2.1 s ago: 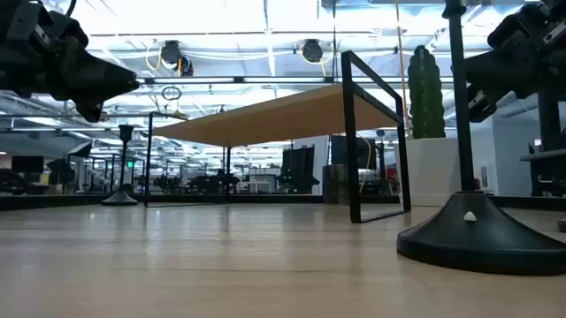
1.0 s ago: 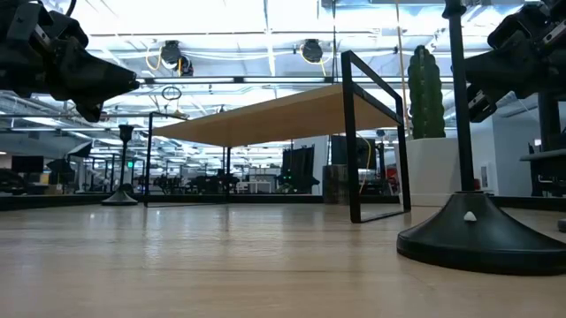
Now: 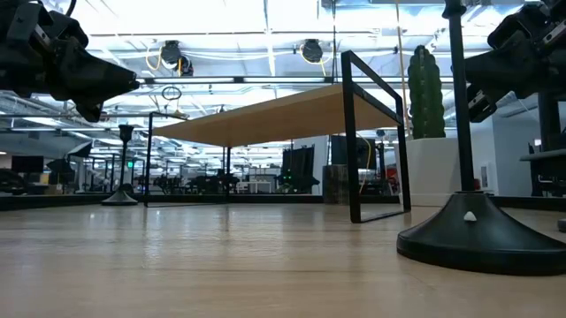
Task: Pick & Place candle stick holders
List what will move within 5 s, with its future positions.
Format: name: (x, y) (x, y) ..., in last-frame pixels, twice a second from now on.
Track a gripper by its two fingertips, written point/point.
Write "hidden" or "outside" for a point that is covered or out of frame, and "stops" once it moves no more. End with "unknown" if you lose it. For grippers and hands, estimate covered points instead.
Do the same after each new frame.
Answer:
robot's left gripper: (139, 84)/(135, 77) (139, 84)/(135, 77) (144, 77)/(144, 72) (131, 30)/(133, 22) (142, 0)/outside (174, 29)/(181, 26) (152, 82)/(159, 80) (131, 95)/(139, 95) (133, 102)/(141, 102) (125, 112)/(134, 113) (128, 112)/(137, 113)

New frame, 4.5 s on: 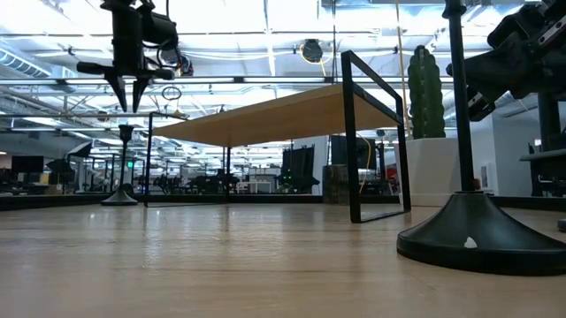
black candlestick holder: (122, 166) (122, 166) (122, 166) (122, 166) (122, 166) (122, 166) (122, 166) (121, 166) (125, 152) (139, 108) (172, 66)
robot's left gripper: (125, 112)/(134, 113) (128, 112)/(137, 113) (130, 112)/(139, 112) (131, 113)/(140, 113) (123, 120)/(144, 122) (125, 121)/(147, 122) (124, 138)/(145, 139) (127, 138)/(129, 139) (126, 124)/(127, 124) (131, 77)/(132, 77) (152, 33)/(153, 33)
robot's right gripper: (452, 78)/(452, 78) (452, 78)/(452, 78) (452, 78)/(452, 78) (452, 78)/(452, 78) (452, 78)/(452, 78) (443, 83)/(443, 83) (443, 83)/(443, 83) (443, 78)/(443, 78) (443, 78)/(443, 78) (443, 77)/(443, 77) (443, 53)/(443, 53)

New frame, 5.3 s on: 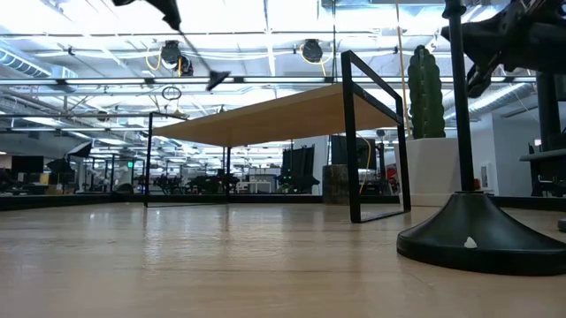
black candlestick holder: (195, 52) (237, 41) (249, 38) (261, 35) (268, 31) (270, 27) (272, 27) (278, 36) (289, 35) (295, 31) (301, 29)
robot's left gripper: (180, 24)/(181, 23) (216, 14)/(217, 13) (238, 12)/(239, 11) (239, 8)/(240, 7) outside outside outside (252, 5)/(253, 4) (262, 0)/outside outside outside
robot's right gripper: (444, 36)/(444, 36) (442, 31)/(442, 31) outside outside outside outside outside outside outside (266, 3)/(273, 10) (264, 8)/(270, 15)

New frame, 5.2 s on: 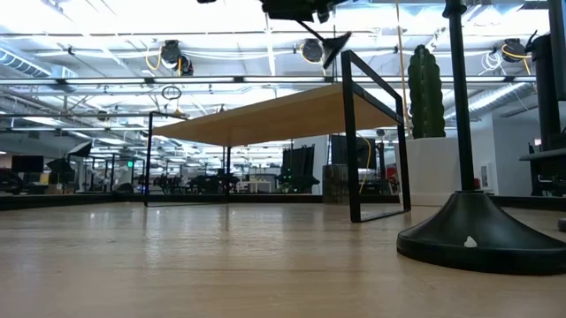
black candlestick holder: (305, 27) (316, 33) (316, 34) (315, 33) (315, 32) (315, 30) (311, 28) (312, 34) (321, 56) (324, 65) (326, 69)
robot's left gripper: outside (278, 2)/(279, 0) (277, 1)/outside (277, 3)/outside (279, 4)/outside (269, 2)/outside outside outside outside stops
robot's right gripper: (263, 7)/(270, 14) (265, 13)/(268, 17) (267, 17)/(268, 18) (267, 16)/(267, 17) (267, 15)/(267, 16) (267, 13)/(267, 14) (266, 10)/(267, 11) (266, 2)/(266, 3) (293, 34)/(293, 34) (296, 45)/(297, 46) (300, 54)/(301, 55)

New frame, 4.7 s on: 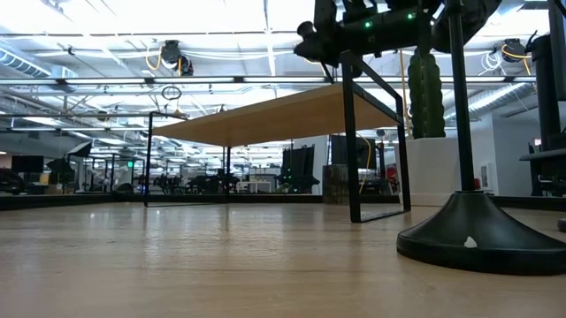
black candlestick holder: (325, 67) (327, 71) (338, 68) (347, 67) stops
robot's left gripper: outside outside outside outside outside (215, 5)/outside (232, 2)/outside (180, 28)/outside (166, 48)/(162, 19) (167, 47)/(163, 19) (169, 49)/(166, 23)
robot's right gripper: (297, 48)/(298, 49) (300, 54)/(302, 56) (301, 44)/(306, 50) (305, 23)/(314, 36) (312, 2)/(322, 21) outside outside outside outside outside outside

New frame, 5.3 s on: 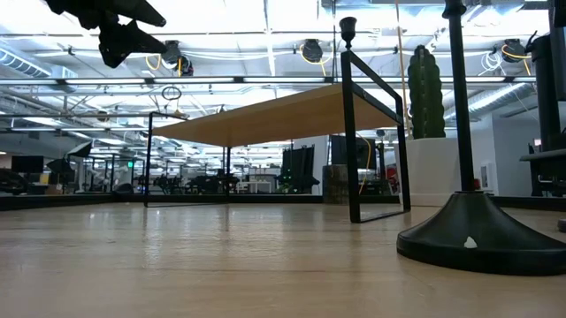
black candlestick holder: (562, 225) (562, 222) (558, 183) (551, 123) (496, 31) hidden (330, 3) (333, 20) (338, 41) (340, 52) (341, 57)
robot's left gripper: (168, 50)/(165, 25) (168, 50)/(165, 25) (168, 51)/(164, 26) (168, 50)/(165, 25) (168, 50)/(164, 25) (168, 50)/(164, 26) (171, 41)/(166, 15) (175, 33)/(169, 7) (181, 39)/(171, 10) stops
robot's right gripper: outside outside outside outside outside outside outside outside outside (361, 12)/(361, 14) (357, 12)/(359, 16)

